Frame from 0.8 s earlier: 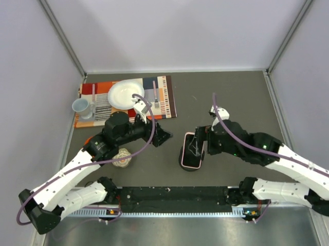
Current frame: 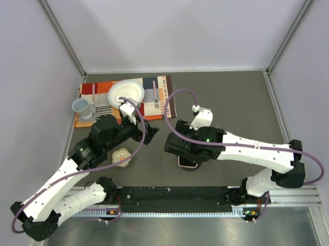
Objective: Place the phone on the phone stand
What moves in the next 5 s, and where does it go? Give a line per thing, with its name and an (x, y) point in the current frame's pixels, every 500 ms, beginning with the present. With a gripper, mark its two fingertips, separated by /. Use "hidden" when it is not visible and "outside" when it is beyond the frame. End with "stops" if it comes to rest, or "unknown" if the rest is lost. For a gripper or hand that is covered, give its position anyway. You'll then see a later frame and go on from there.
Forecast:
black phone in pink case: (189, 151) (190, 152) (192, 153) (192, 153) (192, 152) (193, 152) (193, 151) (185, 142) (180, 141) stops
black phone stand with round base: (190, 158) (190, 159) (191, 160) (191, 160) (191, 160) (191, 160) (188, 158) (179, 151) stops
robot's left gripper: (143, 118)/(158, 128) (143, 121)/(158, 130) (143, 121)/(158, 131) (158, 130)/(167, 140) (178, 148)/(182, 157) (187, 152)/(189, 156) (185, 152)/(186, 155) (178, 144)/(181, 148) (161, 137)/(170, 145) (130, 119)/(146, 124) (127, 115)/(144, 120)
robot's right gripper: (178, 136)/(198, 140) (178, 138)/(200, 143) (183, 145)/(205, 148) (186, 144)/(208, 147) (198, 150)/(219, 148) (194, 151)/(214, 146) (190, 150)/(211, 145) (179, 143)/(200, 137) (173, 139)/(194, 133) (168, 138)/(189, 132) (170, 136)/(188, 131)

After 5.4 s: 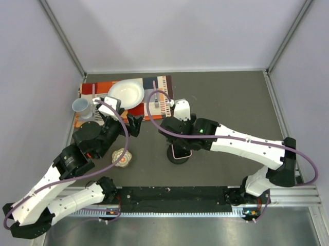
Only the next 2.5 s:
black phone in pink case: (180, 141) (209, 114) (213, 84) (209, 74) stops
black phone stand with round base: (178, 152) (207, 127) (211, 96) (207, 89) stops
robot's left gripper: (125, 109)/(143, 115) (127, 111)/(144, 118) (128, 113)/(145, 120) (130, 113)/(146, 119) stops
robot's right gripper: (172, 134)/(188, 131) (202, 108)/(218, 106) (207, 75)/(222, 72) (202, 69)/(216, 67) (201, 68)/(219, 66) (218, 80)/(239, 81)

